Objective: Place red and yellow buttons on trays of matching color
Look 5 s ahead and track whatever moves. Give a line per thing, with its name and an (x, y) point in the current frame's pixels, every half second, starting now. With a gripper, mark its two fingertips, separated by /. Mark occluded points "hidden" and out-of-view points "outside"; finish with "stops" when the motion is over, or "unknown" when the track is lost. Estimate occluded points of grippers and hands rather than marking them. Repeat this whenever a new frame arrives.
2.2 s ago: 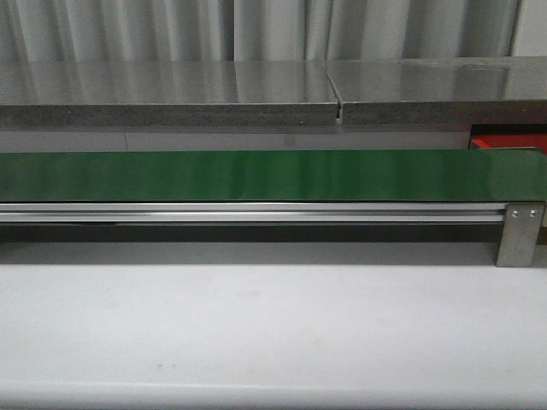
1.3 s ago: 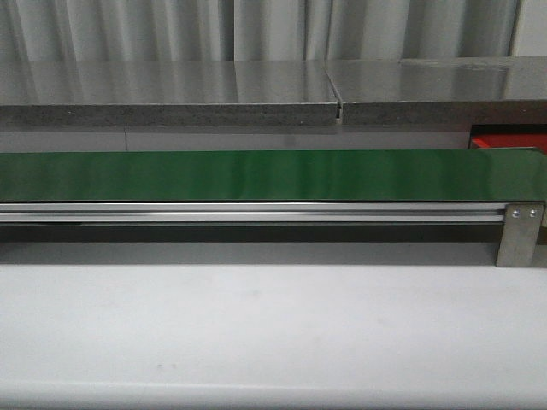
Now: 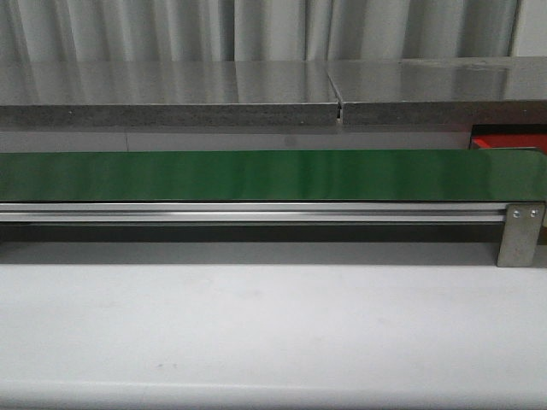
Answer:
red push button: hidden hidden hidden hidden hidden hidden (2, 168) (6, 157) (12, 148) (27, 146) (43, 146)

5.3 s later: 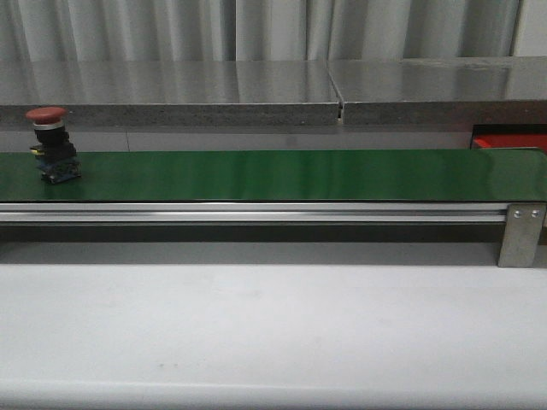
red push button: (54, 145) (73, 145) (93, 145) (112, 145) (131, 145) (150, 145) (168, 145) (186, 145) (204, 145) (221, 145) (240, 145)
yellow push button: hidden hidden hidden hidden hidden hidden (5, 159) (8, 151) (18, 145) (32, 144) (49, 144)

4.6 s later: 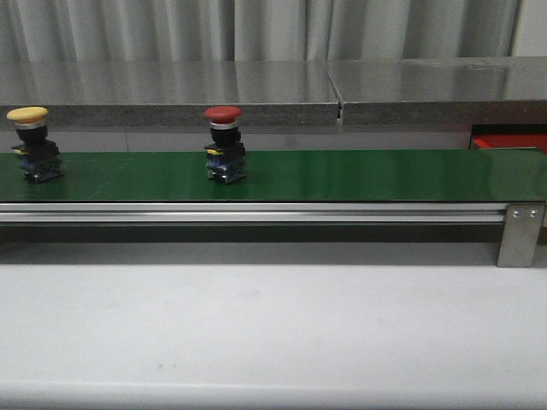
red push button: (225, 145) (244, 144) (263, 144) (282, 144) (299, 144) (317, 144) hidden hidden hidden hidden hidden
yellow push button: (35, 144) (53, 144) (72, 144) (90, 143) (107, 143) (125, 143) (143, 143) (161, 143) (179, 143) (198, 143) (216, 143)
robot's right gripper: outside outside (389, 82)/(429, 71) (312, 133)/(345, 116) (291, 134)/(323, 118) (294, 143)/(319, 131) (356, 88)/(374, 81) outside outside outside outside

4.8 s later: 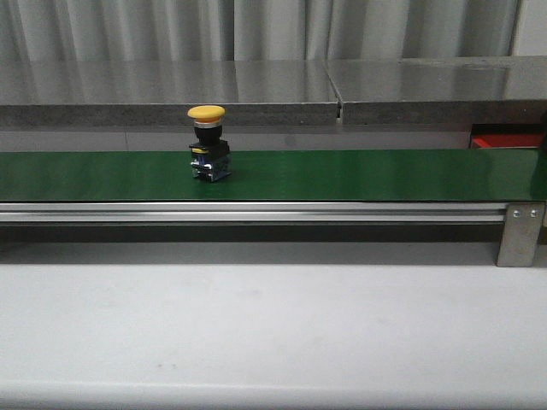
yellow push button: (209, 143) (226, 143) (243, 143) (264, 143) (282, 143) (300, 143) (318, 143) (337, 143) hidden hidden hidden
robot's right gripper: outside outside (429, 57)/(452, 52) (323, 74)/(341, 62) (300, 119)/(319, 103) (297, 115)/(316, 98) (301, 117)/(320, 99) (321, 129)/(335, 112) (354, 105)/(364, 95) outside outside

